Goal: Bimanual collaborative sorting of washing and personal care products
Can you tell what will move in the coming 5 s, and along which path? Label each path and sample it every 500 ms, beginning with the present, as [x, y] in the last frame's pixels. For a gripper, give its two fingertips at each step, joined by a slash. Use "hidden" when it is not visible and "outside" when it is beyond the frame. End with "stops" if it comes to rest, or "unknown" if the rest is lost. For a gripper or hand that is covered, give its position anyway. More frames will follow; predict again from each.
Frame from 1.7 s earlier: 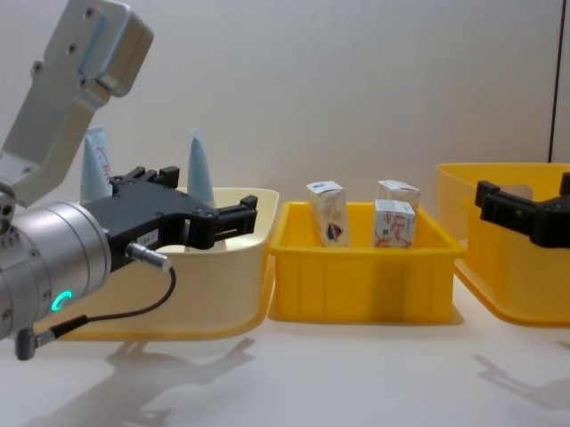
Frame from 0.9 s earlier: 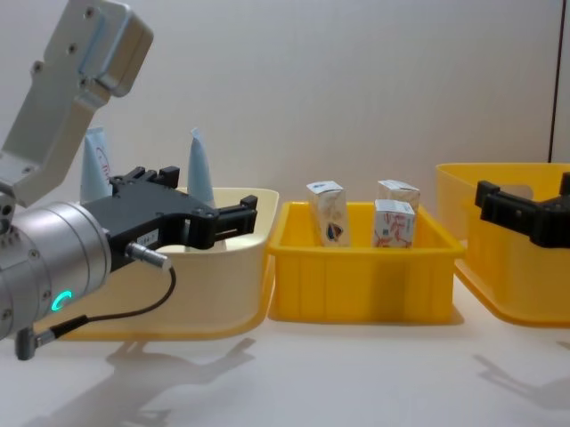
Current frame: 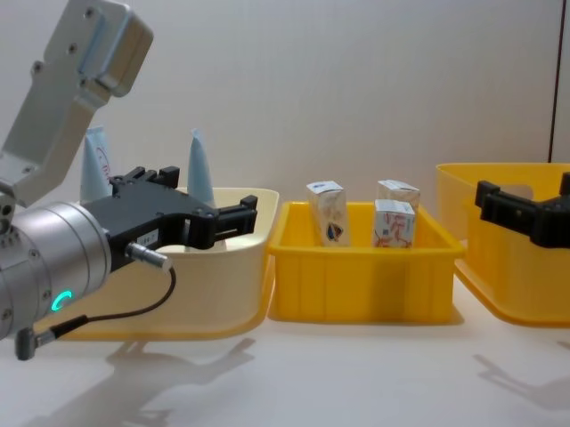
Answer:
right gripper: [481, 197]/[566, 185] [481, 197]/[566, 185] [479, 187]/[563, 178] [463, 160]/[539, 156] [431, 141]/[491, 137] [397, 149]/[444, 141] [373, 169]/[415, 159] [355, 189]/[395, 178] [346, 202]/[384, 189] [346, 210]/[377, 199] [352, 204]/[372, 197]

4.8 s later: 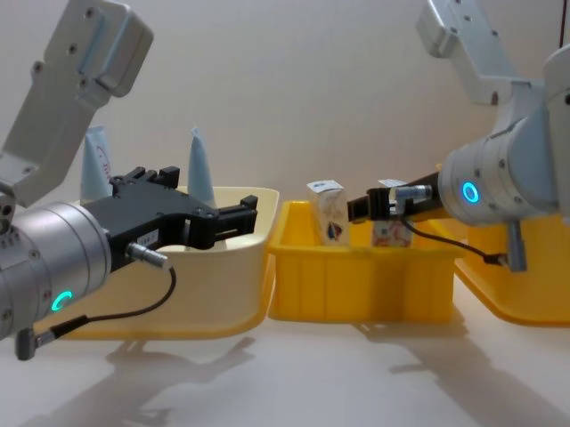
white box with red pattern: [390, 248] [387, 231] [383, 213] [379, 196] [450, 110] [520, 24] [538, 63] [542, 134] hidden hidden hidden
right gripper: [351, 212]/[371, 204] [353, 193]/[372, 186] [356, 175]/[373, 168] [358, 157]/[373, 150] outside outside outside [526, 120]/[547, 115] [501, 146]/[557, 140] [494, 146]/[555, 140] [506, 107]/[562, 101]

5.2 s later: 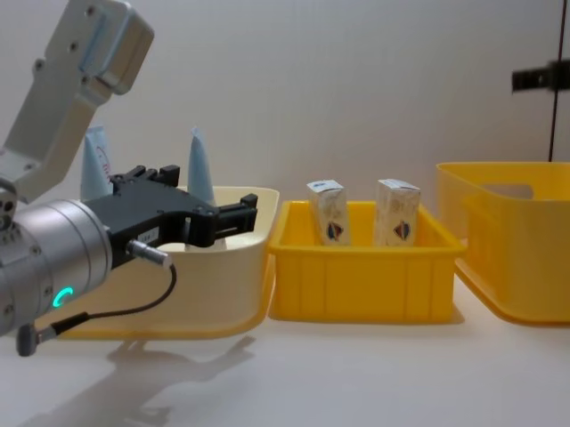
blue and white tube: [202, 216] [202, 216] [202, 216] [202, 216] [201, 216] [200, 216] [197, 215] [193, 214] [192, 214] [190, 212] [188, 209]
left gripper: [172, 176]/[251, 210] [171, 182]/[247, 214] [161, 177]/[238, 205] [156, 169]/[229, 195] [164, 170]/[228, 192] [172, 171]/[226, 189] [182, 175]/[220, 186] [191, 180]/[212, 184] [192, 178]/[211, 183] [191, 175]/[211, 180] [191, 172]/[210, 177]
right gripper: [515, 81]/[567, 76] [533, 34]/[568, 29] [542, 9]/[568, 5] [544, 2]/[568, 0] stops

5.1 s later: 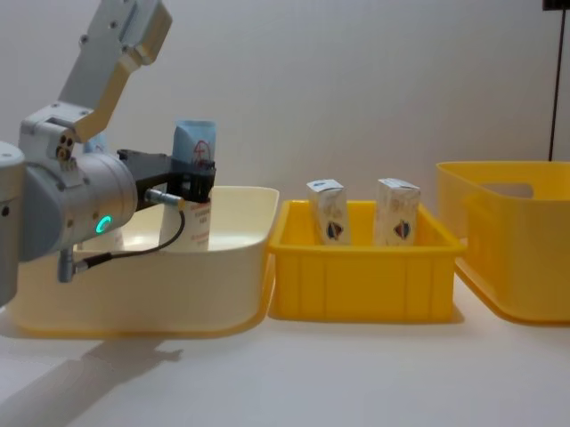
blue and white tube: [188, 209] [200, 155] [214, 98] [234, 36] [250, 10] [259, 8] [266, 5] [270, 1] stops
left gripper: [191, 172]/[210, 176] [203, 117]/[223, 122] [217, 59]/[237, 64] [232, 0]/[251, 4] outside outside outside outside outside outside outside
right gripper: [545, 0]/[568, 0] [545, 0]/[568, 0] [538, 1]/[561, 1] [501, 4]/[511, 4] [454, 9]/[446, 8] [409, 15]/[398, 13] [334, 26]/[324, 24] [278, 37]/[289, 36] [272, 30]/[277, 29] [269, 24]/[262, 23] [261, 27]/[254, 26]

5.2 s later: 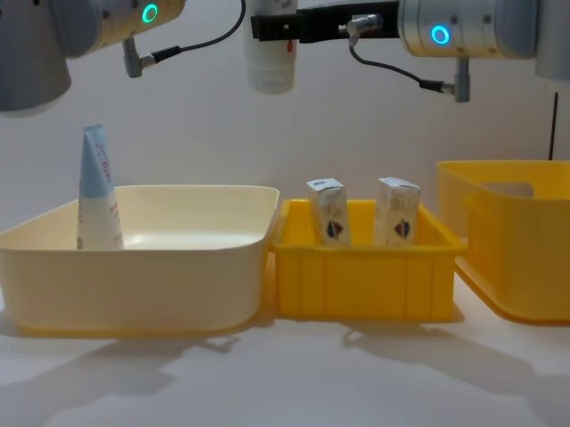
blue and white tube: [271, 5] [265, 10] [260, 12] [259, 11] [258, 10] [257, 9] [256, 9] [257, 10] [275, 10] [341, 8] [420, 4]
right gripper: [261, 28]/[253, 27] [241, 35]/[234, 34] [230, 39]/[223, 38] [230, 37]/[224, 36] [230, 36]/[225, 35] [230, 35]/[226, 35] [231, 35]/[226, 35] [231, 35]/[226, 35] [251, 40]/[246, 38] [318, 35]/[318, 33] [397, 28]/[401, 26]

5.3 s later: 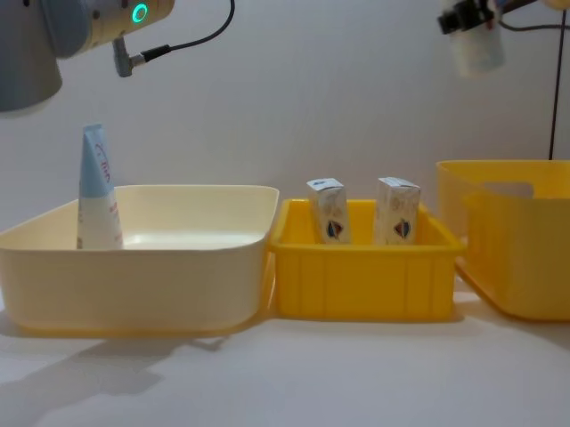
blue and white tube: [467, 2] [533, 21] [564, 73] hidden hidden hidden [558, 190] [525, 194] stops
right gripper: [444, 24]/[451, 21] [511, 48]/[519, 44] [550, 95]/[559, 90] [562, 122]/[568, 118] [564, 131]/[568, 126] [558, 137]/[568, 130] [522, 149]/[568, 129] [484, 147]/[543, 125] [477, 149]/[528, 125] stops

